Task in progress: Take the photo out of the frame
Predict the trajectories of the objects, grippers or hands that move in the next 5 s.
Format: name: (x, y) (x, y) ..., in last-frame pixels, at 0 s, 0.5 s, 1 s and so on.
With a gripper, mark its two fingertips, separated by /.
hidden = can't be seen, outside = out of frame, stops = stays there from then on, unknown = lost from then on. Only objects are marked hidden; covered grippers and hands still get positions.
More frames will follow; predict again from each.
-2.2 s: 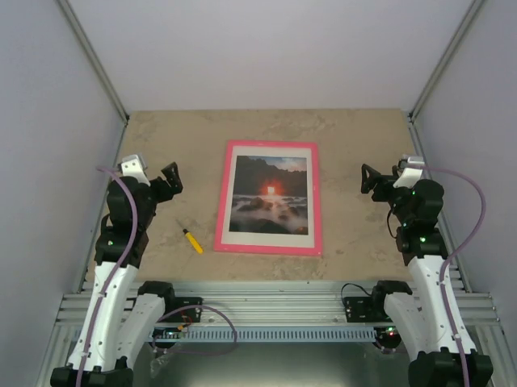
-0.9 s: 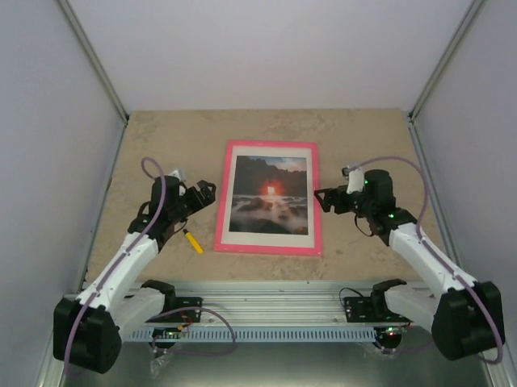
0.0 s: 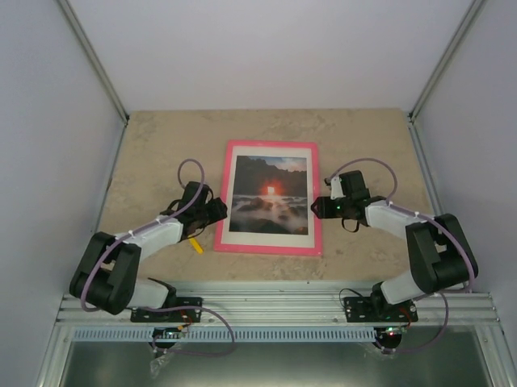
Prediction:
pink picture frame: (270, 196) (274, 194) (278, 184) (279, 181) (279, 181) (279, 181) (278, 181) (272, 180) (270, 179) (272, 178) (276, 175)
robot's left gripper: (212, 213)/(226, 207) (223, 210)/(233, 206) (231, 189)/(243, 184) (215, 194)/(231, 189) (219, 206)/(233, 202) (225, 207)/(237, 205) (229, 207)/(234, 206) (222, 202)/(228, 201) (219, 201)/(225, 200) (221, 200)/(226, 199) (213, 185)/(223, 183)
robot's right gripper: (312, 208)/(325, 207) (311, 203)/(323, 203) (313, 184)/(327, 185) (305, 192)/(327, 189) (279, 222)/(302, 208) (272, 230)/(294, 211) (269, 238)/(287, 215) (265, 249)/(278, 222) (268, 235)/(277, 214) (266, 222)/(268, 214) (268, 214)/(270, 209)

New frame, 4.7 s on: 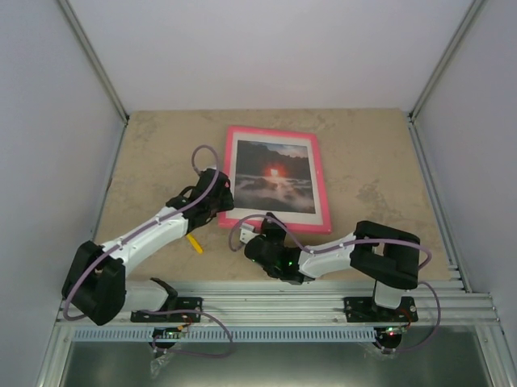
pink picture frame: (274, 177) (277, 173) (268, 149) (300, 152) (299, 169) (294, 176) (290, 183) (283, 185) (278, 184) (278, 186) (276, 188)
robot's left gripper: (222, 195)/(227, 194) (194, 177)/(209, 171) (180, 186)/(196, 177) (206, 196)/(221, 186) (227, 205)/(240, 194) (241, 212)/(250, 202) (247, 215)/(250, 211) (239, 212)/(242, 209) (233, 212)/(238, 209) (234, 210)/(239, 207) (219, 217)/(231, 213)
robot's right gripper: (268, 218)/(269, 213) (271, 209)/(273, 204) (279, 188)/(285, 185) (309, 185)/(315, 185) (311, 196)/(314, 200) (309, 205)/(310, 210) (304, 212)/(307, 220) (317, 218)/(332, 233) (333, 199)/(358, 208) (317, 211)/(339, 212) (309, 218)/(330, 217)

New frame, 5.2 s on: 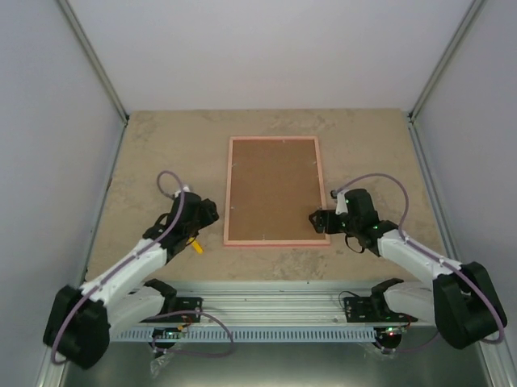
yellow-handled screwdriver: (191, 238) (191, 238) (192, 238) (193, 237) (222, 201) (241, 200) (258, 201) (273, 201) (276, 202) (287, 204) (290, 203)
robot's left gripper: (197, 213)/(214, 204) (173, 236)/(189, 223) (181, 244)/(191, 235) (190, 235)/(193, 233) (222, 194)/(226, 193) (257, 197)/(260, 198) (265, 200)/(269, 201) (271, 204)/(274, 206) (274, 205)/(277, 207) (260, 198)/(276, 206) (273, 201)/(285, 210)
robot's right gripper: (310, 217)/(331, 216) (302, 218)/(324, 213) (300, 214)/(323, 207) (302, 211)/(325, 205) (296, 210)/(317, 203) (290, 201)/(305, 198) (278, 189)/(289, 188) (272, 193)/(280, 194) (274, 193)/(276, 194) (289, 190)/(290, 190) (292, 190)/(292, 189)

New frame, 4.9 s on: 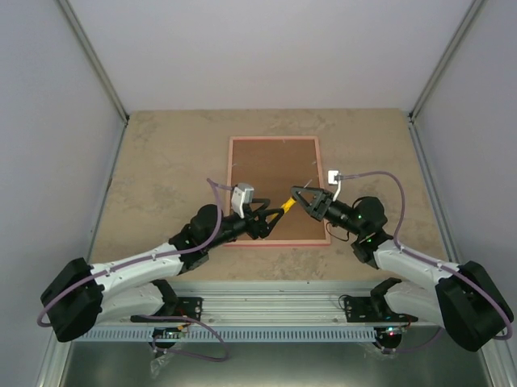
yellow-handled screwdriver: (290, 202) (289, 205) (290, 205) (291, 206) (292, 207) (293, 207) (291, 205) (273, 193) (266, 201) (268, 206) (273, 213)
robot's left gripper: (270, 201)/(283, 211) (283, 204)/(290, 210) (286, 203)/(290, 206) (290, 205)/(292, 208) (291, 207)/(293, 209) (293, 208)/(294, 210) (292, 207)/(294, 209) (267, 198)/(271, 199) (257, 202)/(262, 203) (264, 210)/(268, 212) (268, 215)/(272, 217)
robot's right gripper: (292, 189)/(292, 189) (291, 191)/(291, 191) (290, 194)/(290, 193) (295, 192)/(295, 192) (297, 194)/(297, 193) (299, 193)/(299, 193) (300, 193)/(300, 192) (310, 173)/(318, 172) (320, 186)/(331, 187) (318, 194)/(325, 194) (315, 196)/(319, 196)

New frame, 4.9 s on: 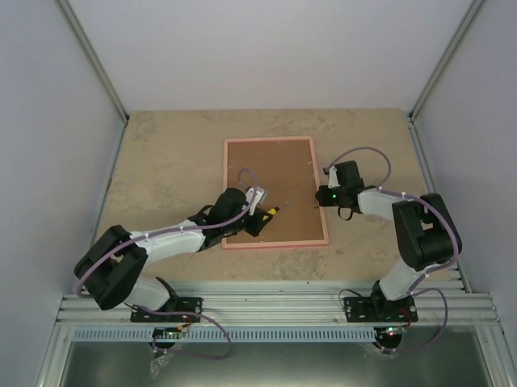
pink picture frame: (272, 192) (257, 207) (254, 210) (254, 210) (253, 210) (248, 212) (246, 212) (247, 213) (250, 217) stops
yellow-handled screwdriver: (272, 212) (279, 219) (280, 224) (281, 228) (282, 230) (282, 233) (278, 227) (273, 220) (260, 207) (255, 198) (270, 193)
robot's left gripper: (267, 214)/(271, 216) (275, 221)/(279, 223) (276, 225)/(280, 227) (277, 229)/(281, 231) (278, 231)/(282, 233) (278, 236)/(282, 237) (274, 229)/(278, 231) (270, 223)/(274, 224) (256, 211)/(260, 211) (252, 203)/(257, 203) (268, 195)/(272, 195)
robot's right gripper: (316, 195)/(321, 195) (303, 201)/(307, 201) (300, 206)/(304, 207) (299, 210)/(309, 209) (305, 235)/(314, 234) (301, 235)/(306, 234) (300, 234)/(304, 234) (302, 236)/(306, 236) (300, 218)/(309, 216) (291, 193)/(301, 191) (288, 192)/(294, 191)

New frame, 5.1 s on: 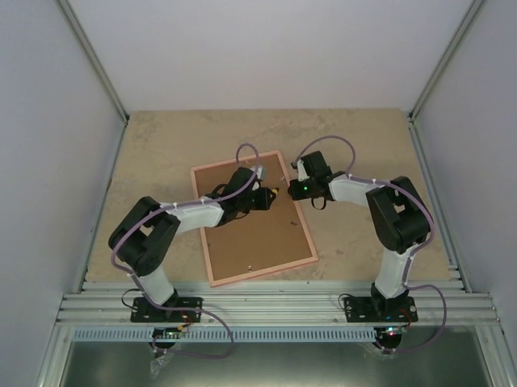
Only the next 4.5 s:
pink picture frame: (250, 217) (252, 218) (252, 218) (258, 217) (273, 214) (291, 207) (292, 207) (291, 207) (286, 202) (276, 186)
yellow-handled screwdriver: (274, 192) (275, 192) (274, 189) (269, 187) (260, 187) (250, 192) (246, 193) (242, 190) (238, 189) (229, 187)
robot's left gripper: (270, 195)/(274, 195) (271, 197)/(276, 197) (270, 193)/(274, 192) (267, 193)/(271, 192) (257, 188)/(261, 187) (248, 196)/(252, 195) (243, 198)/(247, 197) (239, 194)/(243, 194) (237, 194)/(241, 194) (225, 193)/(229, 192)
robot's right gripper: (289, 191)/(293, 190) (289, 191)/(293, 190) (290, 191)/(293, 190) (295, 192)/(298, 192) (316, 198)/(320, 199) (339, 205)/(343, 207) (326, 207)/(343, 213) (306, 257)/(331, 257) (282, 265)/(308, 262) (254, 252)/(279, 248)

